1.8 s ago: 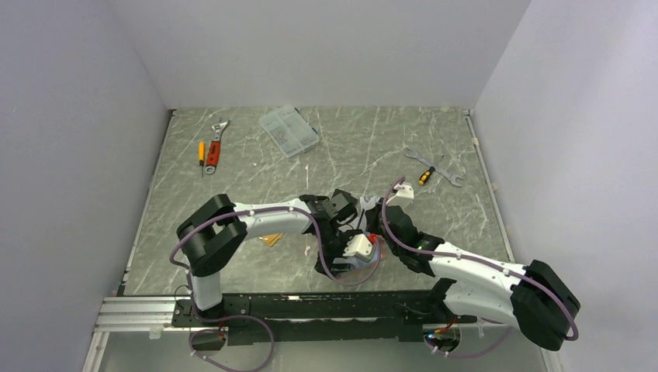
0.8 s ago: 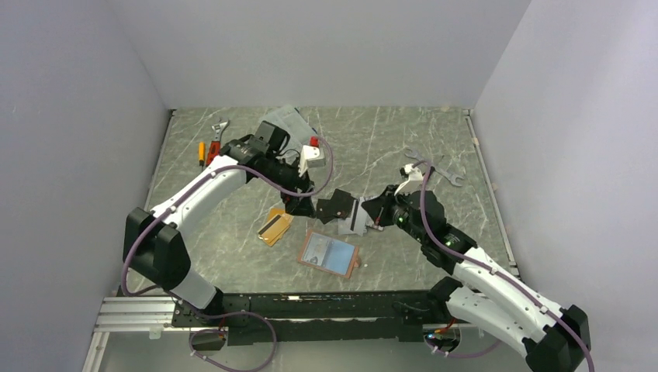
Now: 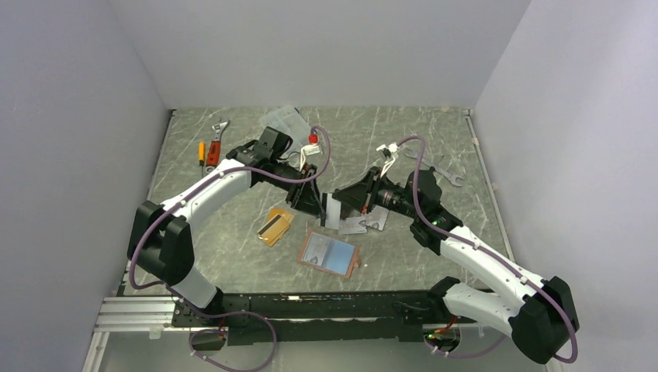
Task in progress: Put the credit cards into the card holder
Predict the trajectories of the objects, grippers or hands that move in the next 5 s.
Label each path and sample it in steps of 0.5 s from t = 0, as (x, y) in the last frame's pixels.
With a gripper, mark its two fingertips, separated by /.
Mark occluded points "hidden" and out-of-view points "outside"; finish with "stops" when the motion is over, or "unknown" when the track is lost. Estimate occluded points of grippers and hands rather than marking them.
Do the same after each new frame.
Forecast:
silver card with black stripe: (331, 211) (330, 207) (332, 211) (346, 255) (354, 271) (359, 272) (362, 278) (362, 278) (361, 275) (357, 269) (348, 256)
robot's left gripper: (327, 213)/(326, 216) (327, 214)/(327, 214) (328, 210)/(327, 213) (311, 234)/(316, 237) (312, 241)/(318, 247) (314, 241)/(319, 247) (312, 238)/(319, 247) (310, 237)/(317, 246) (310, 237)/(316, 245) (309, 235)/(315, 243) (307, 228)/(313, 235)
robot's right gripper: (333, 194)/(333, 194) (332, 200)/(335, 198) (335, 205)/(335, 205) (350, 259)/(351, 259) (356, 267)/(357, 267) (362, 270)/(362, 270) (366, 275)/(366, 275) (365, 274)/(365, 274) (365, 272)/(365, 272) (362, 268)/(362, 268) (351, 253)/(351, 253)

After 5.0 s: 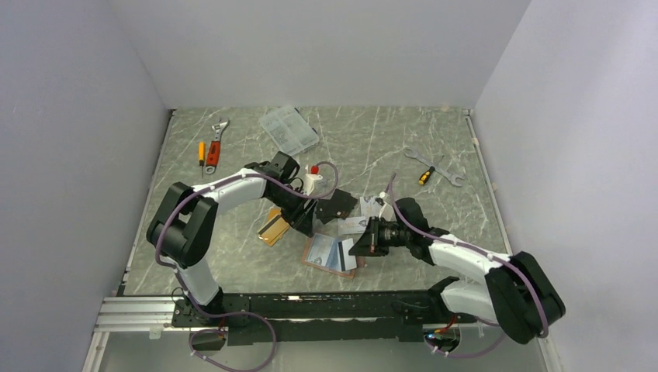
robot's left gripper: (306, 229)/(312, 235) (310, 225)/(314, 232) (310, 233)/(314, 241) (309, 236)/(314, 244) (309, 237)/(314, 244) (309, 237)/(314, 243) (309, 237)/(313, 243) (309, 241)/(311, 245) (309, 244)/(310, 249) (309, 254)/(309, 259) (309, 255)/(309, 260)

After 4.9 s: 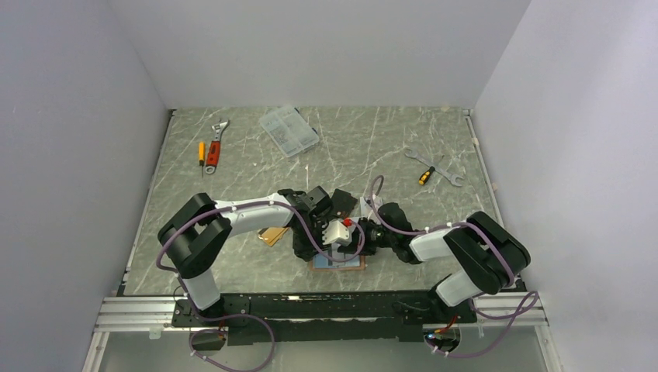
silver card with black stripe: (339, 254) (337, 252) (337, 252) (334, 252) (331, 252) (330, 251) (328, 251) (328, 251) (327, 251) (323, 249) (321, 248)
robot's left gripper: (309, 255)/(309, 261) (310, 253)/(310, 259) (316, 243)/(317, 249) (308, 228)/(309, 234) (284, 201)/(286, 206) (263, 199)/(266, 203) (252, 198)/(264, 213) (238, 199)/(253, 215) (225, 190)/(243, 201) (255, 197)/(269, 211) (287, 219)/(292, 242)
robot's right gripper: (339, 250)/(339, 250) (335, 248)/(337, 249) (334, 246)/(345, 249) (325, 249)/(344, 250) (319, 253)/(340, 250) (320, 252)/(335, 250) (319, 252)/(346, 246) (345, 231)/(374, 232) (353, 257)/(375, 262) (349, 255)/(359, 258) (350, 250)/(358, 253)

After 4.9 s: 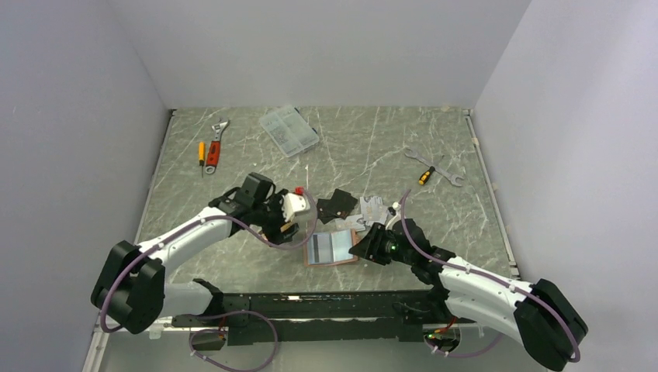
robot's left gripper: (285, 217)/(291, 239) (304, 229)/(300, 250) (304, 228)/(302, 245) (311, 228)/(311, 244) (328, 219)/(328, 232) (313, 205)/(314, 220) (303, 226)/(300, 241) (305, 224)/(302, 238) (319, 216)/(318, 230) (336, 223)/(336, 236) (335, 233)/(336, 245)
robot's right gripper: (350, 250)/(358, 253) (347, 249)/(356, 252) (347, 249)/(351, 250) (349, 252)/(349, 253) (345, 252)/(347, 253) (346, 255)/(347, 255) (345, 255)/(346, 255) (343, 254)/(344, 255) (343, 254)/(344, 254) (336, 259)/(338, 259) (336, 255)/(346, 258)

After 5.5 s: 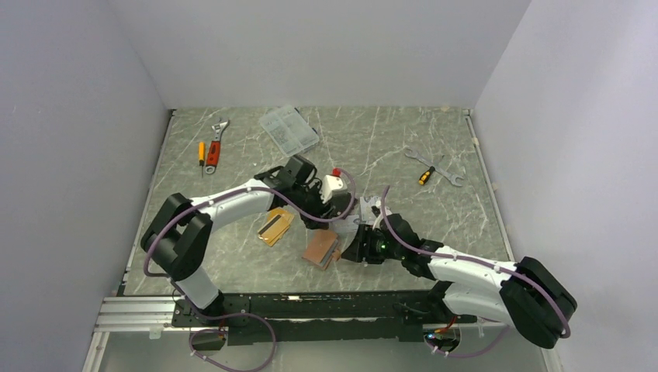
brown card holder with clear sleeves: (321, 248) (323, 251) (321, 249) (320, 248) (318, 247) (320, 247) (334, 252) (341, 255) (341, 257) (340, 258) (336, 249)
robot's left gripper: (325, 216)/(328, 228) (315, 232)/(317, 244) (313, 236)/(314, 247) (305, 224)/(309, 231) (311, 232)/(314, 238) (315, 242)/(318, 247) (321, 246)/(323, 251) (334, 239)/(336, 244) (338, 247)/(340, 251) (335, 248)/(337, 252) (330, 227)/(333, 230)
robot's right gripper: (342, 255)/(353, 256) (346, 253)/(358, 253) (337, 256)/(350, 250) (334, 256)/(346, 250) (330, 250)/(339, 246) (339, 251)/(341, 250) (352, 251)/(354, 251) (362, 252)/(370, 253) (372, 253)/(378, 254) (368, 241)/(381, 246) (356, 233)/(374, 238)

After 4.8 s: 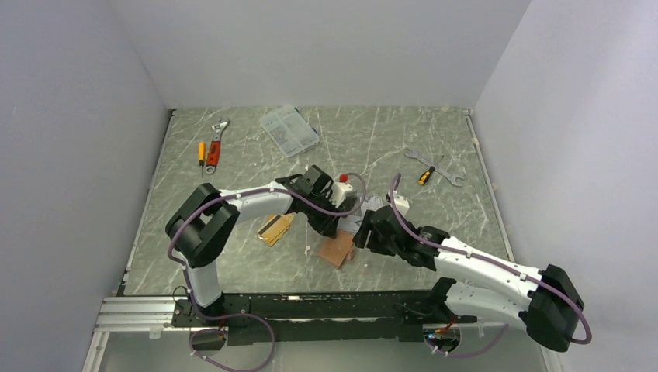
robot's left gripper: (332, 234)/(335, 237) (331, 226)/(334, 231) (329, 250)/(326, 259) (330, 259)/(326, 267) (332, 259)/(329, 266) (332, 259)/(330, 264) (332, 259)/(330, 263) (331, 259)/(330, 261) (330, 259)/(329, 260) (337, 245)/(334, 255) (337, 254)/(333, 265)
robot's right gripper: (355, 238)/(374, 243) (354, 233)/(369, 238) (355, 239)/(369, 245) (352, 245)/(363, 251) (349, 237)/(359, 242) (349, 249)/(355, 252) (352, 247)/(358, 249) (356, 253)/(358, 254) (361, 252)/(362, 252) (362, 245)/(362, 245) (363, 244)/(363, 244)

